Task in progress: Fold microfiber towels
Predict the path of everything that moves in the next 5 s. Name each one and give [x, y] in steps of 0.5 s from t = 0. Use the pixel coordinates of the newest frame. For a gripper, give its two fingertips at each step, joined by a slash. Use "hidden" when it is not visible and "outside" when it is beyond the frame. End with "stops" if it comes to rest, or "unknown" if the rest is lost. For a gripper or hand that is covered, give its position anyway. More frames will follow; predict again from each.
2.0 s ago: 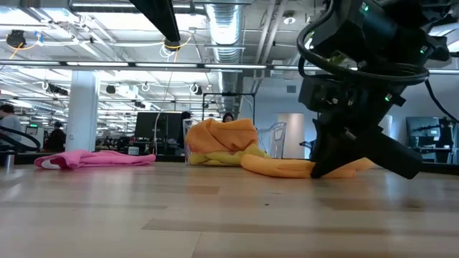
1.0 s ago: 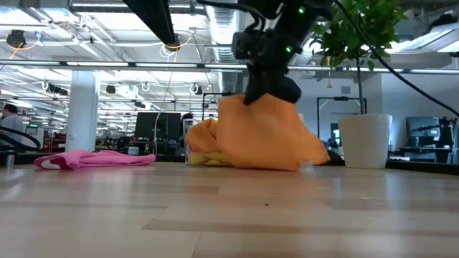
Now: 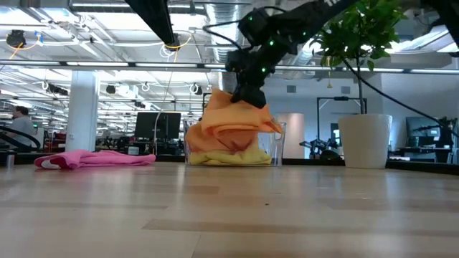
orange microfiber towel: [238, 118] [235, 123] [236, 126] stops
pink microfiber towel: [92, 159] [92, 159] [92, 159] [92, 159] [92, 159] [92, 159] [92, 159] [92, 159] [92, 159] [92, 159] [110, 162]
robot's left gripper: [171, 43]/[168, 43] [171, 43]/[169, 43] [171, 43]/[169, 43] [171, 44]/[169, 43] [171, 44]/[168, 43] [171, 44]/[169, 43] [167, 45]/[166, 44] [130, 49]/[132, 52] [78, 97]/[81, 106] [65, 145]/[71, 156] [93, 165]/[96, 173]
robot's right gripper: [232, 101]/[232, 100] [230, 113]/[230, 112] [230, 114]/[230, 110] [230, 115]/[230, 105] [230, 124]/[228, 119] [233, 126]/[231, 123] [232, 130]/[231, 127] [247, 59]/[244, 58] [287, 11]/[275, 16] outside outside

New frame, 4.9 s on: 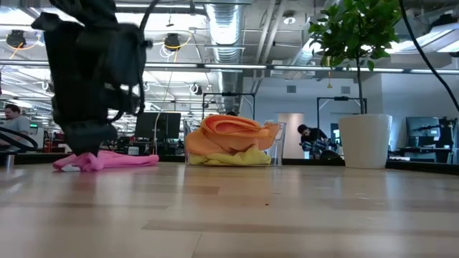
pink microfiber towel: [103, 161] [138, 168] [141, 170] [141, 170] [141, 170] [141, 170] [141, 170] [141, 170] [141, 170] [145, 170] [150, 169]
robot's left gripper: [84, 162]/[88, 171] [124, 174]/[123, 171] [105, 114]/[89, 98] [40, 58]/[12, 31] [41, 63]/[17, 40] [45, 63]/[20, 41] [39, 61]/[11, 36] stops
robot's right gripper: outside outside outside [226, 59]/[213, 59] [177, 101]/[170, 99] [151, 126]/[146, 119] [131, 143]/[133, 134] [143, 152]/[146, 141] [152, 165]/[155, 155] [166, 179]/[171, 170] [181, 183]/[185, 173]

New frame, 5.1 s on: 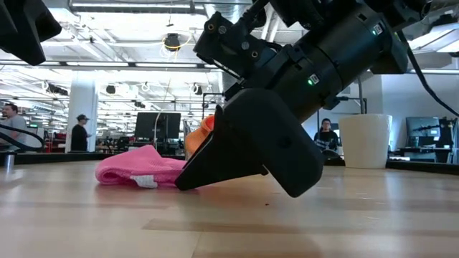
pink microfiber towel: [151, 168] [160, 159] [186, 122] [215, 111] [234, 115] [234, 115] [235, 115] [233, 121] [229, 131] [220, 142] [211, 147]
robot's left gripper: [38, 60]/[8, 35] [40, 60]/[11, 35] [97, 41]/[88, 23] [114, 90]/[111, 83] [126, 137]/[138, 134] [121, 162]/[134, 161] [127, 172]/[138, 173] [132, 158]/[132, 158] [144, 69]/[144, 69] [149, 50]/[149, 50] [145, 18]/[145, 18]
robot's right gripper: [181, 183]/[185, 173] [193, 154]/[193, 153] [214, 18]/[214, 18] outside outside outside outside [271, 8]/[271, 8] [317, 49]/[317, 49] [301, 39]/[298, 45] [231, 26]/[228, 36]

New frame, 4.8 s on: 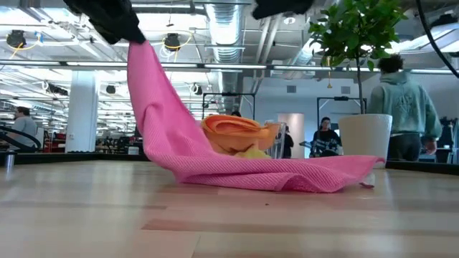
pink microfiber towel: [214, 148] [208, 146] [206, 148] [204, 150] [203, 152] [203, 153] [208, 155] [201, 146] [194, 143] stops
robot's left gripper: [144, 45]/[144, 45] [140, 8]/[140, 8] [121, 29]/[121, 29] [117, 34]/[117, 34] [116, 51]/[116, 51] [114, 51]/[114, 51] [127, 58]/[127, 58] [132, 36]/[132, 36] [127, 27]/[127, 27] [123, 27]/[123, 27] [123, 26]/[123, 26]
robot's right gripper: [260, 5]/[257, 19] [197, 60]/[198, 60] [158, 82]/[154, 80] [142, 105]/[135, 102] [156, 118]/[144, 112] [142, 94]/[133, 90] [138, 79]/[126, 76] [143, 83]/[129, 79] [163, 100]/[146, 98] [193, 129]/[176, 128] [214, 143]/[198, 142]

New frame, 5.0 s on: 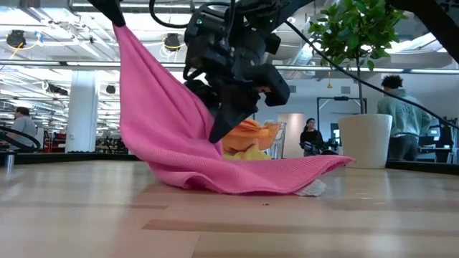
pink microfiber towel: [193, 141] [198, 138] [184, 136] [190, 131] [205, 117] [235, 90] [251, 83] [248, 85] [244, 100] [240, 121] [242, 132]
robot's left gripper: [123, 27]/[123, 26] [122, 26]/[122, 26] [121, 25]/[121, 25] [123, 26]/[123, 26] [140, 25]/[140, 25] outside [180, 6]/[180, 6] [178, 9]/[178, 9] [137, 27]/[137, 27] [97, 53]/[97, 53] [129, 78]/[129, 78]
robot's right gripper: [214, 142]/[199, 142] [224, 134]/[215, 135] [235, 140]/[227, 141] [226, 136]/[225, 136] [244, 73]/[244, 73] [286, 31]/[286, 31] [296, 25]/[296, 24] [307, 36]/[307, 36] [332, 47]/[332, 47] [352, 80]/[351, 80] [315, 104]/[315, 104]

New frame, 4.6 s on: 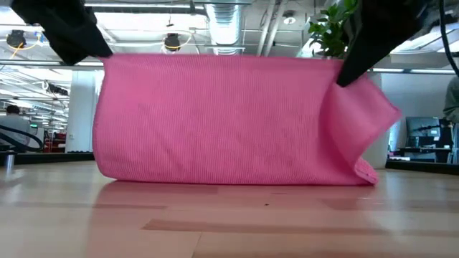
pink microfiber towel: [240, 125] [242, 134] [245, 144] [247, 156] [247, 170] [247, 170] [247, 164] [267, 160] [296, 162] [313, 162] [321, 162]
robot's left gripper: [102, 58]/[102, 58] [135, 81]/[135, 81] [144, 109]/[144, 109] [145, 119]/[146, 118] [141, 125]/[135, 125] [149, 176]/[139, 184] [155, 150]/[154, 150] [232, 110]/[232, 110] [293, 123]/[293, 123] [311, 126]/[311, 126] [326, 113]/[326, 113]
robot's right gripper: [345, 83]/[345, 84] [313, 112]/[313, 112] [310, 122]/[310, 122] [307, 124]/[308, 123] [315, 125]/[309, 124] [316, 118]/[310, 119] [316, 118]/[310, 119] [327, 88]/[321, 90] [346, 65]/[338, 69] [356, 68]/[347, 71] [356, 68]/[347, 72]

